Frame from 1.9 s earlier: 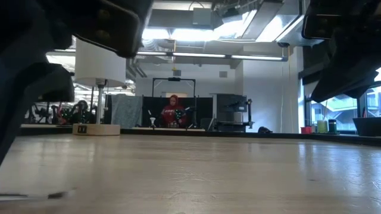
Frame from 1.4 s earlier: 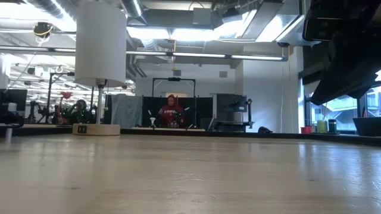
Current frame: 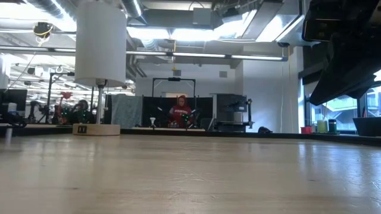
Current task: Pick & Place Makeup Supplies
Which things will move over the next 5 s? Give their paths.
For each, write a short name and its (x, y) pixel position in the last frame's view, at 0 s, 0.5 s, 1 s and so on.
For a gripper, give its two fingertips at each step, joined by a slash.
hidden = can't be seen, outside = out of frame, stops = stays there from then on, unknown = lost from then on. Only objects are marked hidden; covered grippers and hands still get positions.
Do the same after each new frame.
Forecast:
robot's left gripper: outside outside outside outside outside outside (207, 45)/(214, 37) (196, 46)/(203, 40) (179, 47)/(185, 42) (176, 50)/(183, 45) (190, 87)/(195, 87)
robot's right gripper: (313, 105)/(313, 106) (314, 106)/(313, 106) (314, 105)/(313, 106) (314, 105)/(313, 106) (296, 54)/(295, 55) (353, 26)/(352, 28) outside outside outside outside outside

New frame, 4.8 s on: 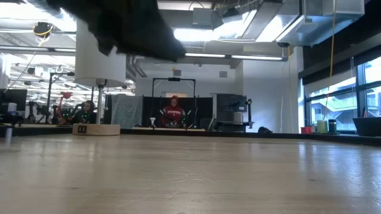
black makeup brush with silver ferrule: hidden hidden (330, 134) (296, 173) (295, 175) (295, 175) (296, 172) (269, 164) (233, 129) (201, 76) (168, 23)
robot's left gripper: (177, 55)/(184, 51) (250, 72)/(256, 76) (301, 92)/(309, 104) (269, 110)/(270, 126) (266, 86)/(264, 84) (266, 123)/(262, 121) (274, 160)/(272, 163) (240, 178)/(240, 178) (208, 75)/(209, 75) outside (160, 18)/(162, 17)
robot's right gripper: outside outside (329, 135)/(329, 136) (334, 126)/(333, 127) (266, 44)/(265, 45) outside (273, 5)/(273, 6) (274, 7)/(274, 7) (273, 18)/(273, 19) (247, 10)/(245, 19) outside/(178, 11)

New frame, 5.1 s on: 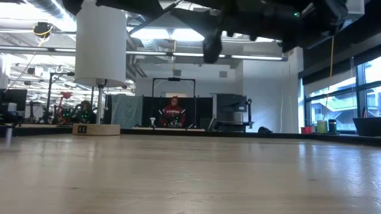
black makeup brush with silver ferrule: (162, 12) (161, 12) (151, 37) (54, 39) hidden hidden hidden hidden hidden hidden hidden
robot's left gripper: (158, 17)/(160, 16) (156, 15)/(158, 14) (120, 39)/(124, 37) outside outside (66, 3)/(66, 0) (64, 11)/(64, 9) outside outside outside outside
robot's right gripper: outside/(169, 11) outside/(161, 5) (150, 22)/(151, 24) (34, 3)/(37, 5) outside outside outside outside outside outside outside

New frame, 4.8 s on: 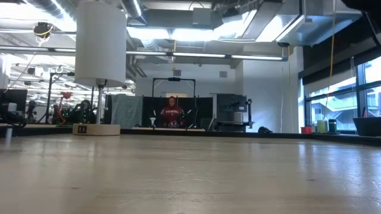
black makeup brush with silver ferrule: hidden hidden (59, 7) (106, 3) (105, 4) (99, 7) hidden hidden hidden hidden hidden
robot's left gripper: outside outside (86, 8)/outside outside outside outside (65, 26)/(65, 26) outside outside outside outside
robot's right gripper: outside outside outside outside outside outside (122, 7)/(127, 19) (123, 13)/(129, 24) stops

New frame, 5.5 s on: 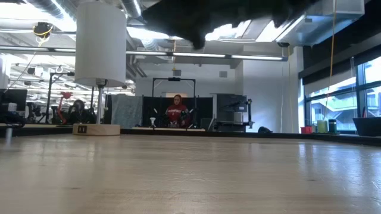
robot's left gripper: outside outside outside outside outside outside outside outside outside outside (3, 6)/outside
robot's right gripper: (139, 18)/(144, 27) (193, 35)/(196, 41) (196, 33)/(199, 40) (196, 33)/(199, 40) (196, 34)/(199, 40) (196, 34)/(199, 40) (196, 34)/(199, 40) (196, 34)/(199, 40) (196, 34)/(199, 40) (196, 34)/(199, 40) outside/(188, 6)

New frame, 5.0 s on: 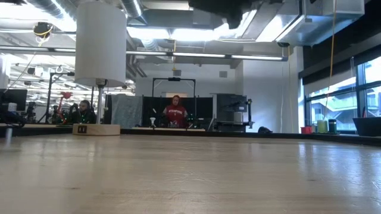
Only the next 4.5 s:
robot's left gripper: (3, 6)/outside (131, 32)/(133, 32) (189, 57)/(190, 57) (173, 37)/(174, 37) (141, 29)/(142, 29) (130, 39)/(130, 39) (116, 48)/(116, 47) (107, 54)/(107, 54) (105, 57)/(104, 57) (105, 60)/(105, 59)
robot's right gripper: outside/(188, 6) (213, 13)/(213, 14) (270, 25)/(270, 25) (297, 5)/(297, 6) (297, 19)/(297, 19) (299, 31)/(299, 32) (309, 39)/(309, 39) (309, 47)/(309, 47) (304, 52)/(304, 52) (302, 54)/(302, 54)

